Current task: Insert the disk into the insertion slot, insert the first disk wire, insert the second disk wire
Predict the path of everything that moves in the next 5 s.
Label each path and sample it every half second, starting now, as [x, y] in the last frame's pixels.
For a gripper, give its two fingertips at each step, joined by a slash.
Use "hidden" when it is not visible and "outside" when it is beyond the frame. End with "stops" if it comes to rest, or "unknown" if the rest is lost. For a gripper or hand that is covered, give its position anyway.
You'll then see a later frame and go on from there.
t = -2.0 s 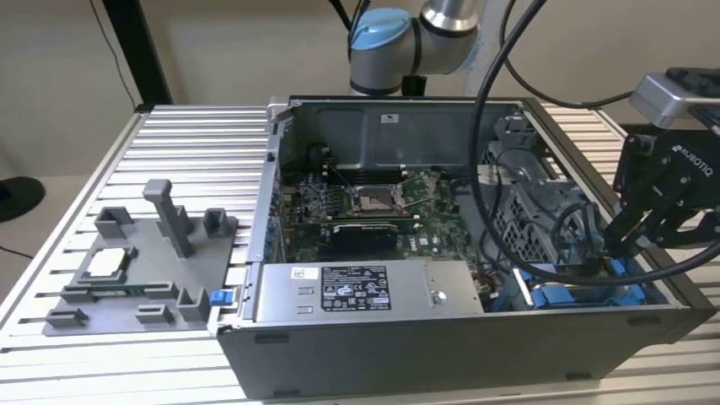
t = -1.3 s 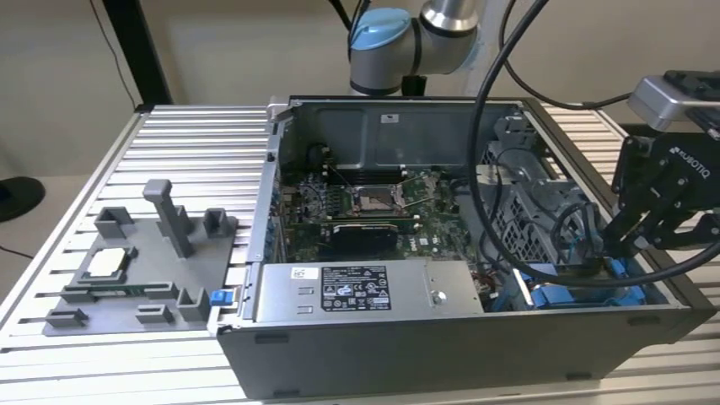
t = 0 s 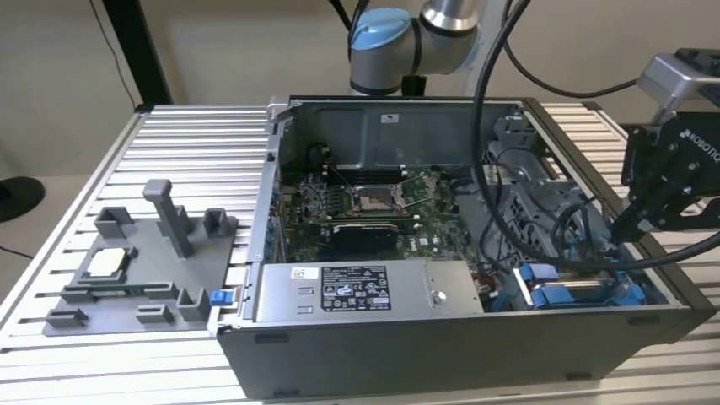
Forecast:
gripper: [622, 233]/[622, 233] [617, 228]/[617, 228] [604, 227]/[604, 227] [592, 227]/[592, 227] [587, 228]/[587, 228] [585, 229]/[585, 229] [588, 230]/[588, 230] [590, 233]/[590, 233] [588, 236]/[588, 236] [584, 239]/[584, 239] [583, 241]/[583, 241]

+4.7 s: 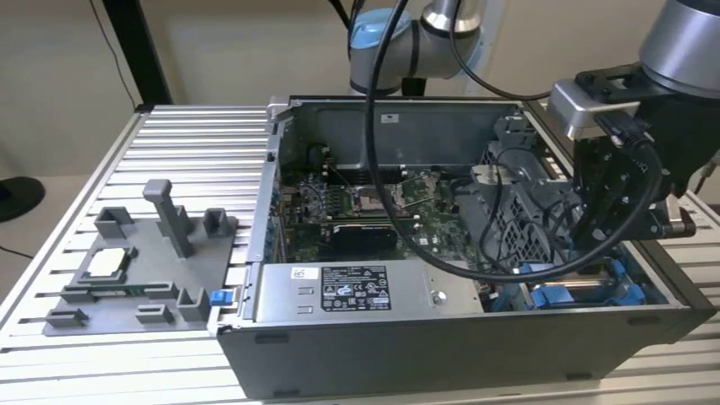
gripper: [583, 240]/[583, 240] [584, 242]/[584, 242] [581, 245]/[581, 245] [580, 248]/[580, 248] [580, 248]/[580, 248] [580, 249]/[580, 249] stops

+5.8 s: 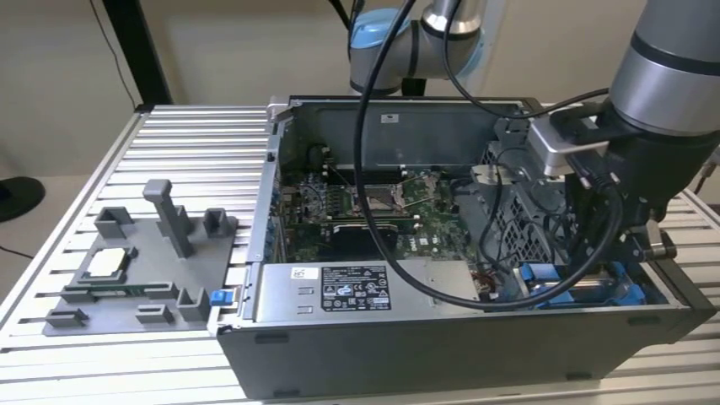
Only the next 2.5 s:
gripper: [580, 256]/[580, 256] [579, 256]/[579, 256] [578, 258]/[578, 258] [577, 260]/[577, 260] [576, 262]/[576, 262] [560, 225]/[602, 291]

